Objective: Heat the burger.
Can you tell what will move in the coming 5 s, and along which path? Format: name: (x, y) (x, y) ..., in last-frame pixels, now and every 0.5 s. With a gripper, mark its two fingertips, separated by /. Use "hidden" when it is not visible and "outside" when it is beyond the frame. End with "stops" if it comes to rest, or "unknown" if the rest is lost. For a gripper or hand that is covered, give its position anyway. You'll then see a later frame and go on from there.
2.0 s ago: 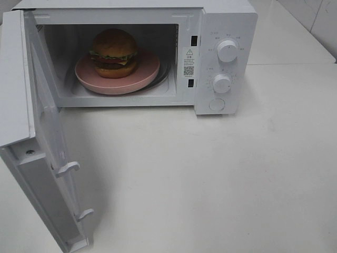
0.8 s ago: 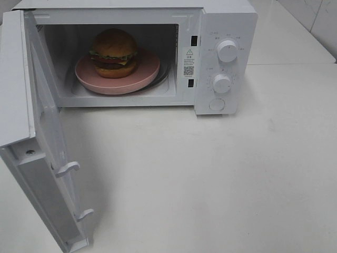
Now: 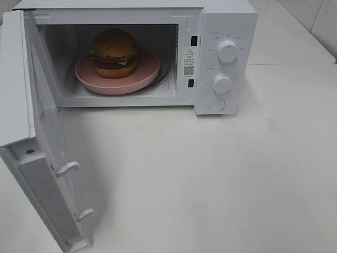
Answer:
white microwave door: (40, 130) (40, 130) (40, 130) (40, 130) (40, 130) (40, 130) (40, 130) (40, 130) (64, 115) (95, 96) (107, 77)
left gripper: outside outside outside outside outside outside outside outside outside (69, 84)/(73, 87) (117, 65)/(121, 69)

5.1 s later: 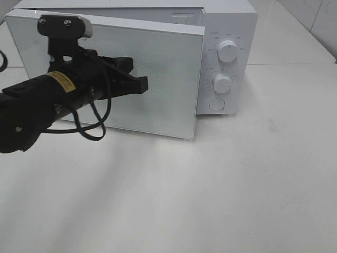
white microwave door: (109, 73) (110, 65) stops
left gripper: (126, 62)/(131, 65) (155, 49)/(160, 51) (164, 53)/(169, 55) (172, 75)/(175, 78) (179, 122)/(177, 128) outside outside outside outside outside outside

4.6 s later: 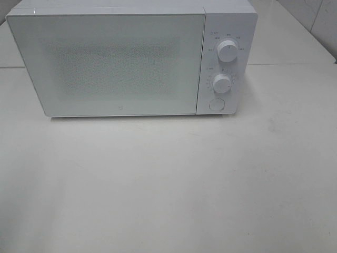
right gripper: outside outside outside outside outside outside outside outside (309, 46)/(329, 42) (296, 64)/(325, 63) (299, 81)/(334, 86)

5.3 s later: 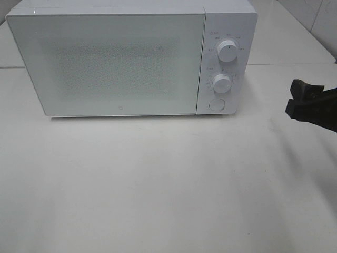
right gripper: (293, 87)/(332, 94) (276, 94)/(319, 100) (241, 99)/(284, 101) (222, 96)/(262, 98) (207, 89)/(244, 90) (205, 86)/(241, 86) (206, 84)/(237, 84) (211, 83)/(232, 84) (214, 81)/(230, 86) (217, 77)/(227, 90) (222, 75)/(222, 92)

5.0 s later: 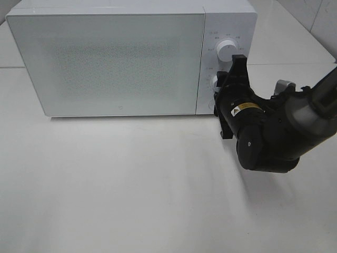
right gripper: (222, 75)/(221, 92) (224, 75)/(220, 92) (224, 75)/(220, 92) (225, 76)/(221, 96) (227, 78)/(228, 111) (228, 82)/(219, 111) (223, 112)/(223, 118) (221, 151)/(242, 132) (275, 162)/(313, 133) outside outside

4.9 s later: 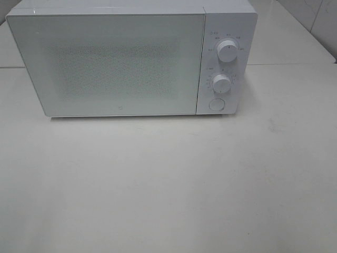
right gripper: outside outside outside outside outside (295, 53)/(325, 47) (282, 66)/(325, 62) (271, 89)/(315, 86) (242, 110)/(289, 111) (234, 119)/(276, 130) (238, 122)/(270, 147)

